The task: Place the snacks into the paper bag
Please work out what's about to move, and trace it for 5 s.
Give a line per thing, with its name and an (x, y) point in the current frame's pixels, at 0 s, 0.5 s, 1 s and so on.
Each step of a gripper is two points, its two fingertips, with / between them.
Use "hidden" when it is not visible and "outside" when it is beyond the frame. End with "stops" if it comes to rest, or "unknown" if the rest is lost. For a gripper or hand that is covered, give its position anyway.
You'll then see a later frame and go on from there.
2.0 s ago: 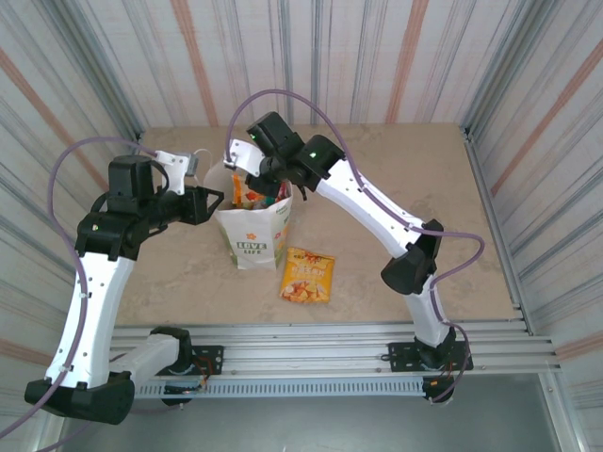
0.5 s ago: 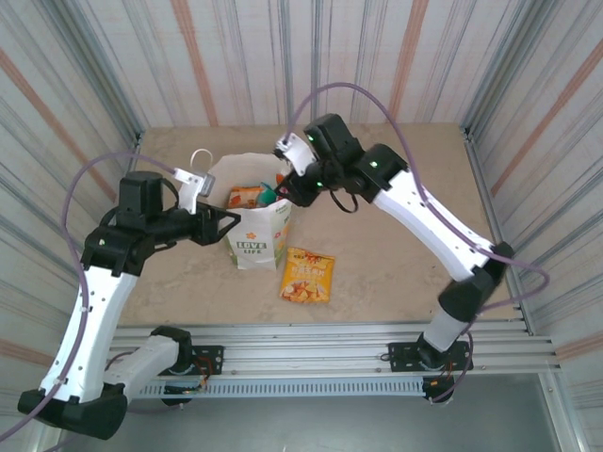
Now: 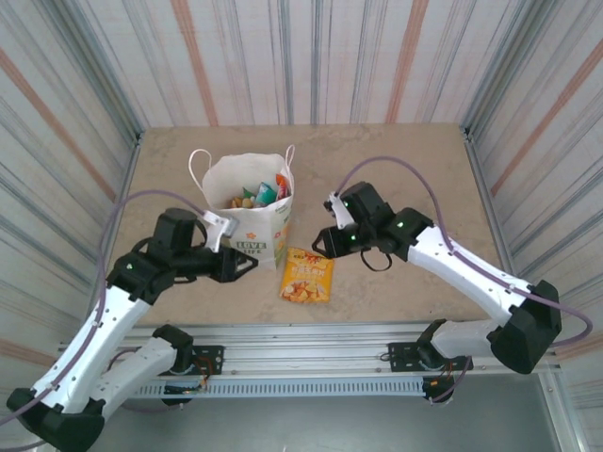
yellow snack pouch: (307, 276) (307, 276) (306, 275) (303, 274) (301, 271) (301, 267) (304, 256) (314, 215) (324, 174) (318, 148) (290, 143)
robot's left gripper: (246, 259)/(257, 263) (251, 283)/(261, 285) (256, 293)/(264, 294) (268, 295)/(272, 296) (274, 290)/(277, 291) (279, 289)/(281, 290) (278, 285)/(281, 287) (275, 263)/(283, 267) (254, 233)/(267, 236) (220, 202)/(237, 203) (185, 180)/(205, 178)
robot's right gripper: (315, 247)/(328, 244) (324, 279)/(336, 282) (318, 279)/(330, 285) (315, 279)/(325, 284) (313, 279)/(323, 284) (312, 275)/(318, 278) (317, 267)/(317, 267) (345, 246)/(346, 247) (354, 199)/(355, 199) (340, 149)/(341, 150) (305, 133)/(306, 133)

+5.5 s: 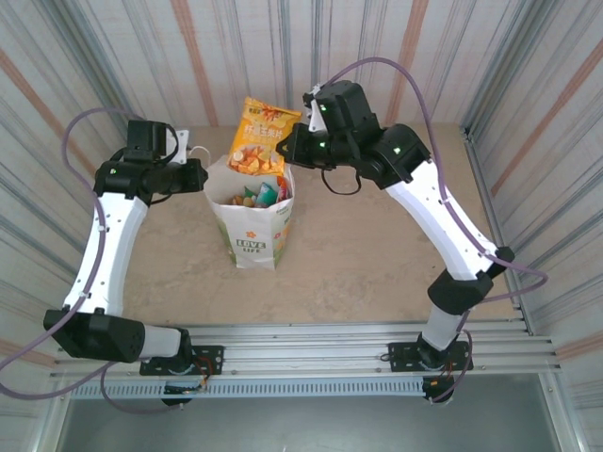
white paper bag: (251, 210) (252, 210) (253, 209) (259, 209) (259, 209) (259, 209) (258, 209) (269, 208) (296, 205) (321, 212) (321, 212)
yellow snack pouch: (262, 137) (257, 162) (252, 187) (253, 195) (257, 200) (258, 199) (258, 199) (268, 197) (293, 193) (314, 200) (314, 200)
robot's left gripper: (200, 177)/(206, 176) (212, 177)/(212, 177) (213, 176)/(214, 176) (216, 175)/(216, 175) (215, 175)/(215, 175) (213, 175)/(213, 175) (213, 176)/(213, 176) (215, 177)/(215, 177) (252, 173)/(252, 173) (272, 178)/(280, 180) (233, 172)/(265, 178)
robot's right gripper: (279, 150)/(280, 150) (274, 175)/(275, 175) (264, 191)/(265, 191) (259, 198)/(260, 198) (271, 197)/(287, 200) (278, 176)/(296, 178) (301, 177)/(321, 179) (302, 170)/(303, 170) (330, 153)/(330, 153) (345, 167)/(355, 168) (368, 169)/(388, 171)

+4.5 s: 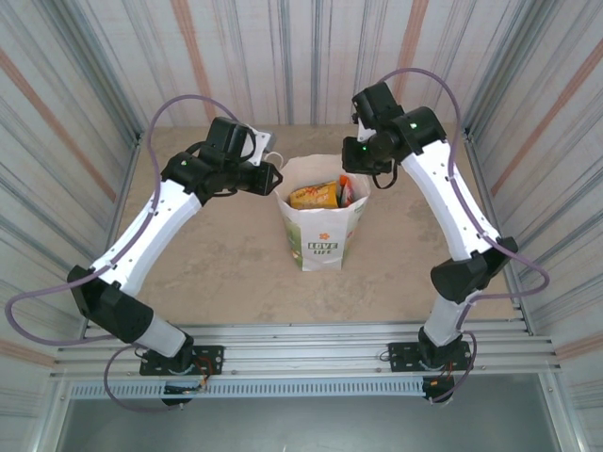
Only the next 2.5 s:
robot's left gripper: (271, 178)/(281, 180) (231, 172)/(264, 178) (189, 207)/(224, 207) (183, 223)/(216, 223) (178, 218)/(210, 217) (178, 214)/(210, 213)
robot's right gripper: (344, 167)/(355, 168) (369, 169)/(389, 171) (408, 187)/(436, 194) (408, 216)/(440, 225) (413, 207)/(445, 215) (406, 207)/(436, 212)

